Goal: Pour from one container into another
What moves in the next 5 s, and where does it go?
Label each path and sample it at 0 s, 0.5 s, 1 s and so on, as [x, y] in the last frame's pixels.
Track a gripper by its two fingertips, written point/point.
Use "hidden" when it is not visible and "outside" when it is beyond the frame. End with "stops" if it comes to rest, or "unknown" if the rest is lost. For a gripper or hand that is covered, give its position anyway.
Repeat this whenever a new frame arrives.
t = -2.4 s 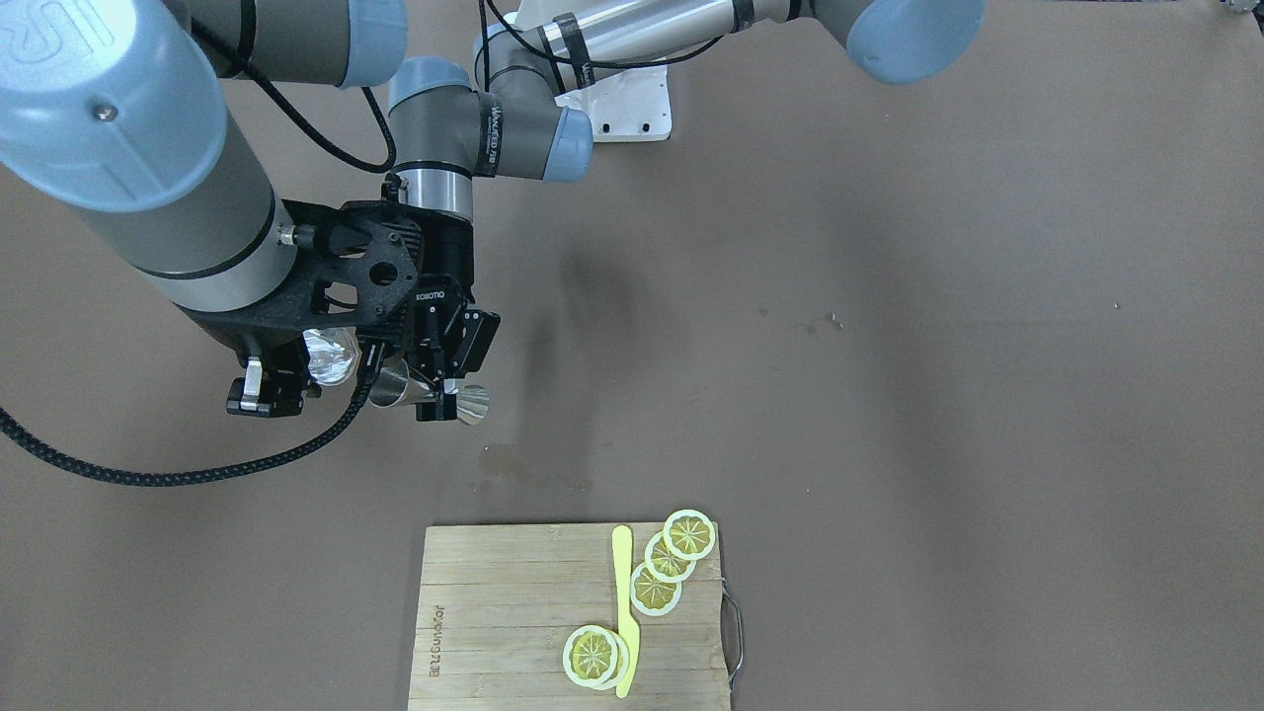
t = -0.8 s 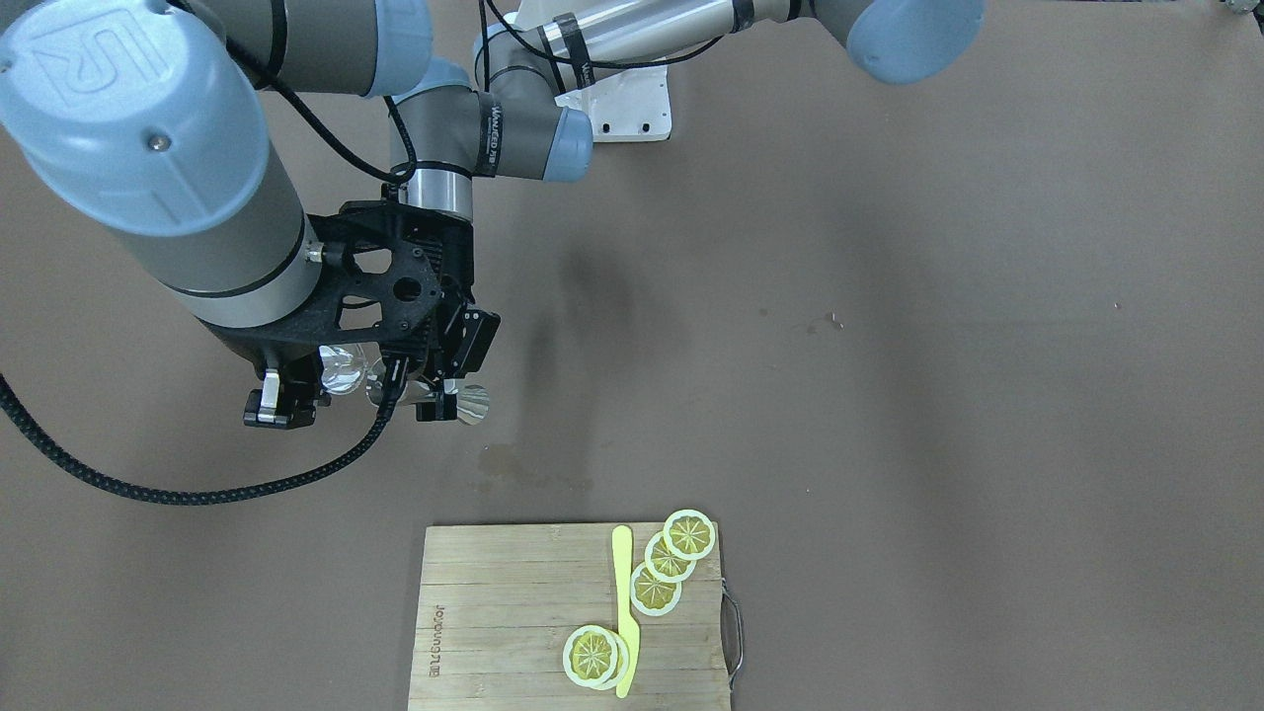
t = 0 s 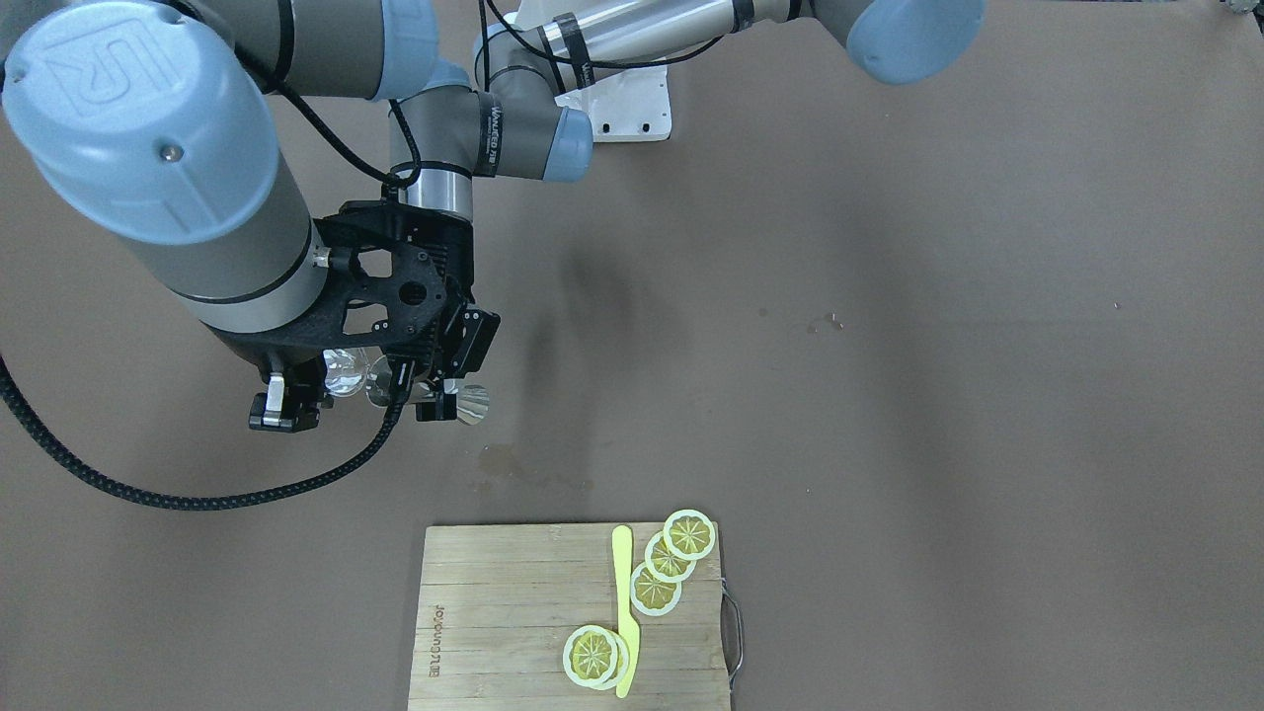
small clear glass cup: [346, 371] [310, 376] [269, 385] [217, 404] [180, 408] [153, 404] [126, 401] [107, 394] [93, 384] [79, 374] [68, 372]
steel double-cone jigger: [425, 391] [425, 391] [423, 390] [420, 386] [427, 381] [440, 374] [453, 367] [498, 360] [569, 354] [640, 349] [709, 343]
robot's left gripper: [448, 422]/[432, 423] [448, 422]/[431, 422] [447, 421]/[431, 422] [444, 419]/[427, 420] [439, 415]/[422, 415] [436, 407]/[418, 407] [457, 405]/[438, 404] [512, 397]/[493, 396] [588, 389]/[568, 387] [652, 384]/[632, 381] [715, 381]/[696, 378]
robot's right gripper: [336, 347]/[326, 402] [312, 354]/[300, 409] [293, 365]/[281, 420] [247, 385]/[234, 440] [180, 390]/[168, 442] [147, 386]/[138, 434] [140, 376]/[136, 421] [123, 372]/[119, 416] [111, 356]/[108, 398] [95, 352]/[92, 393] [85, 346]/[80, 387]

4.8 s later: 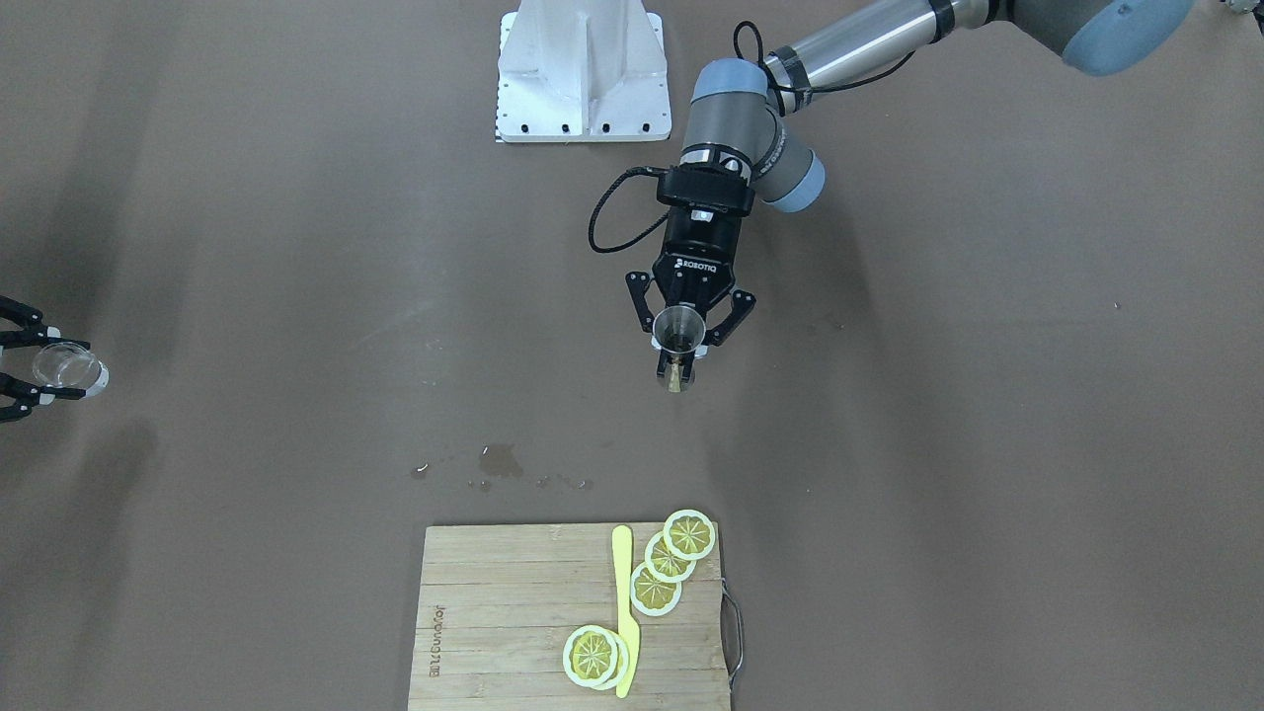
small clear glass cup: [71, 369] [64, 375] [96, 402] [153, 402] [199, 385] [235, 364] stops
steel double-cone jigger: [677, 346] [744, 340] [797, 334] [822, 330] [824, 331] [818, 332] [805, 303] [792, 273] [788, 260] stops
robot's left gripper: [683, 382]/[664, 378] [747, 378]/[728, 374] [798, 371]/[779, 366] [825, 367]/[807, 363] [826, 369]/[808, 365] [816, 369]/[798, 365] [808, 336]/[790, 332] [792, 302]/[774, 300] stops
robot's right gripper: [87, 349]/[83, 390] [83, 353]/[73, 394] [114, 388]/[94, 428] [183, 391]/[161, 429] [235, 363]/[212, 399] [261, 354]/[237, 387] [250, 351]/[225, 383] [244, 350]/[219, 381] [246, 347]/[220, 379] [247, 341]/[216, 379] [240, 311]/[195, 370]

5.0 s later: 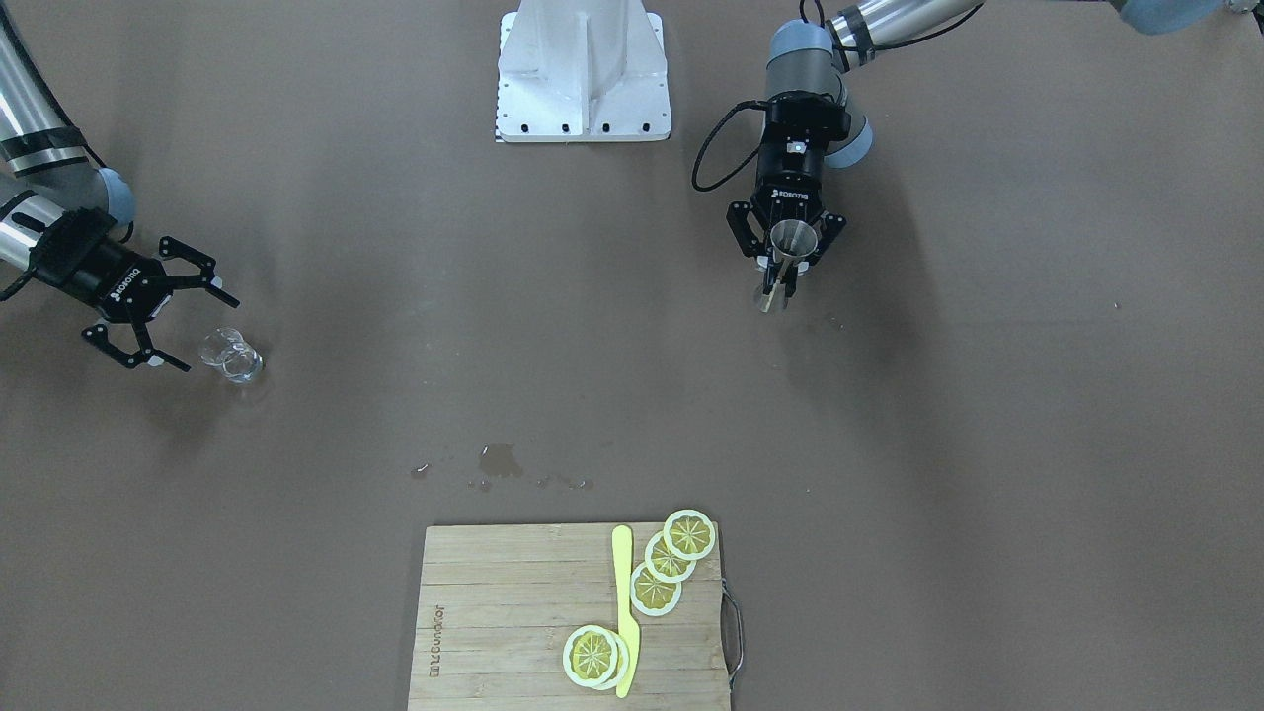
steel double-cone jigger: [786, 259] [784, 263] [782, 268] [780, 271] [778, 274] [772, 279] [764, 286] [757, 291] [751, 295] [753, 301] [761, 309]
robot's left gripper: [789, 295]/[771, 293] [788, 300]/[770, 297] [786, 304]/[768, 302] [785, 307]/[767, 305] [784, 309]/[767, 307] [779, 314]/[762, 312] [769, 320]/[752, 318] [761, 327]/[745, 325] [756, 332]/[740, 329] stops
robot's right gripper: [238, 309]/[192, 369] [181, 293]/[129, 353] [109, 298]/[41, 352] [5, 314]/outside outside outside outside outside outside outside outside

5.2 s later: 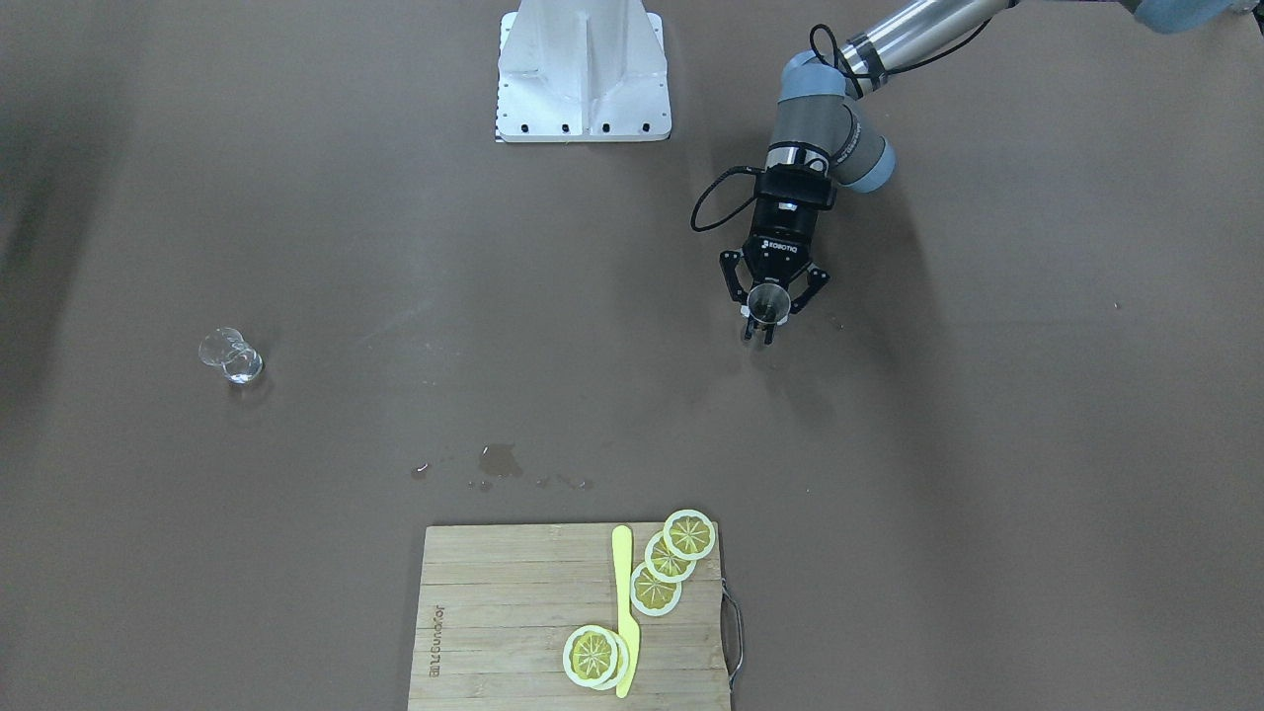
steel double-cone jigger: [764, 312] [814, 324] [853, 328] [892, 329] [930, 331] stops
robot's left gripper: [766, 345]/[750, 341] [814, 356]/[797, 352] [869, 351]/[853, 348] [906, 357]/[889, 354] [929, 359]/[913, 356] [933, 361]/[918, 358] [934, 364]/[919, 360] [932, 364]/[916, 361] [934, 366]/[909, 360] [953, 362]/[894, 348] [987, 346]/[918, 332]

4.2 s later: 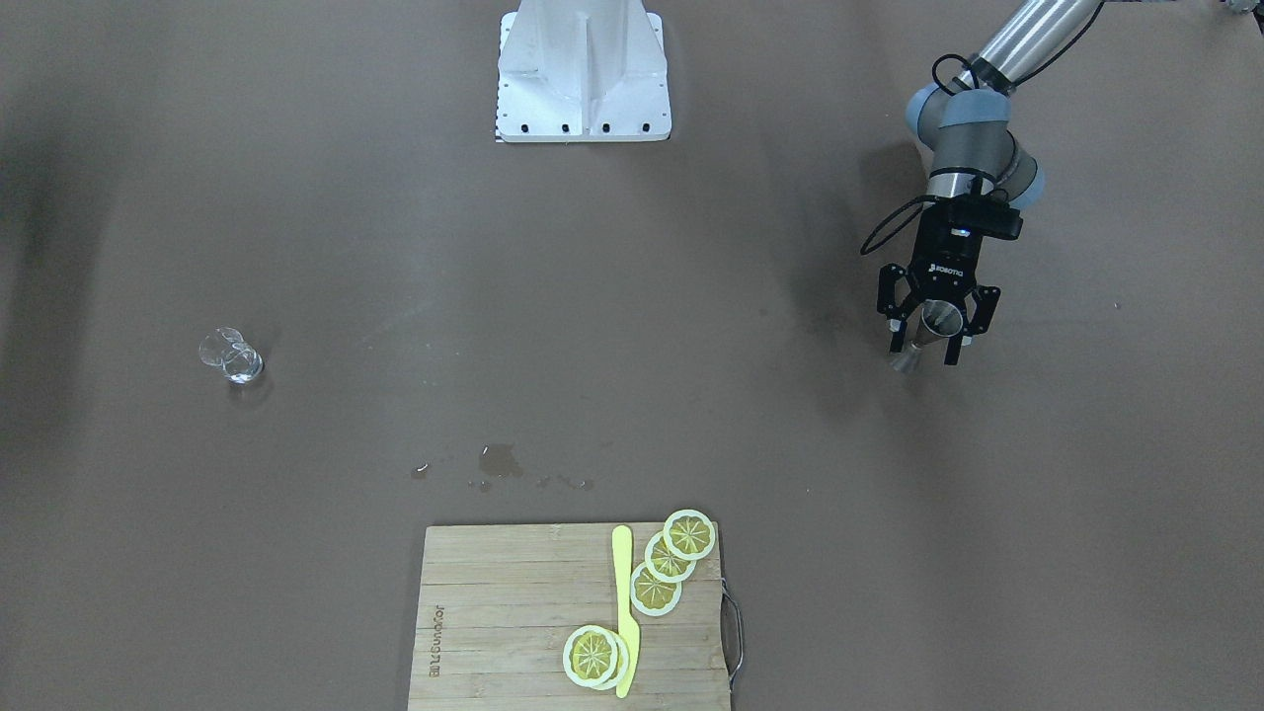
robot's left gripper: [942, 365]/[902, 356] [961, 358]/[896, 343] [1005, 336]/[936, 322] [973, 300]/[906, 286] [946, 279]/[880, 263] [931, 259]/[863, 240] [898, 221]/[823, 199] [833, 199]/[750, 179] [787, 199]/[704, 179] [759, 188]/[675, 166] [734, 208]/[650, 185]

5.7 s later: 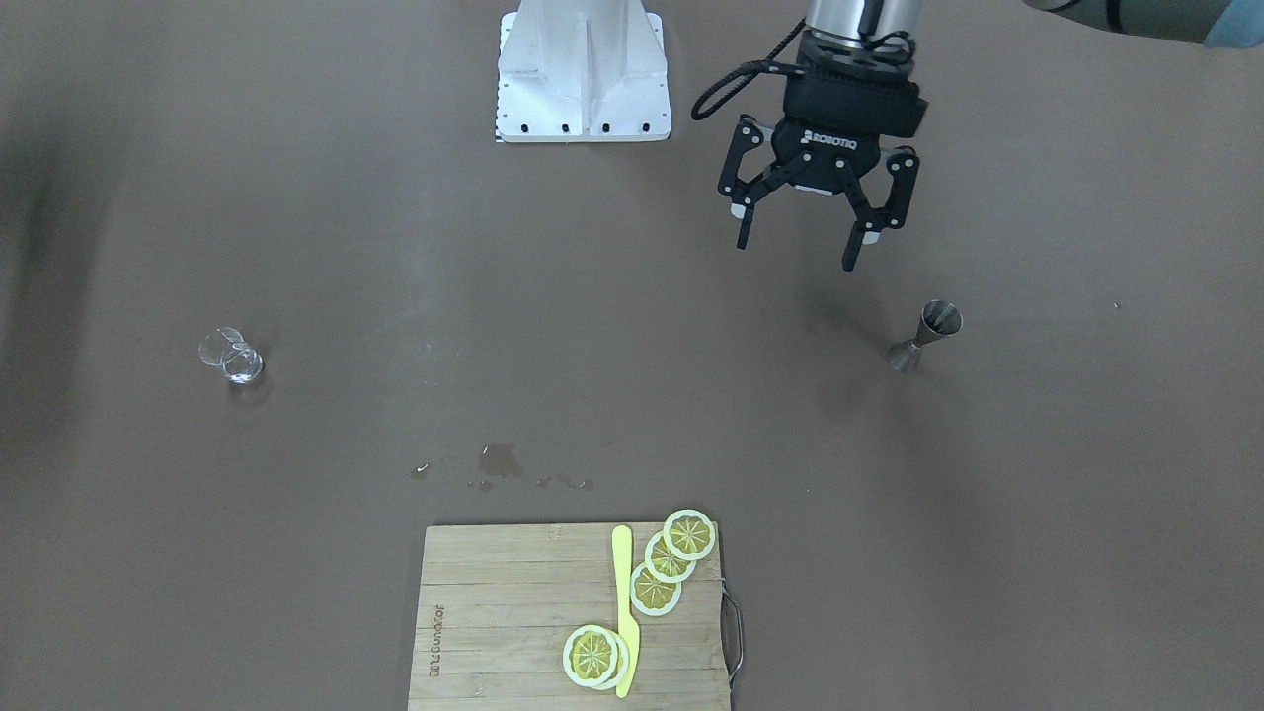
robot's left gripper: [845, 268]/[748, 248] [1068, 316]/[959, 290] outside/[1198, 309] outside outside outside outside stops

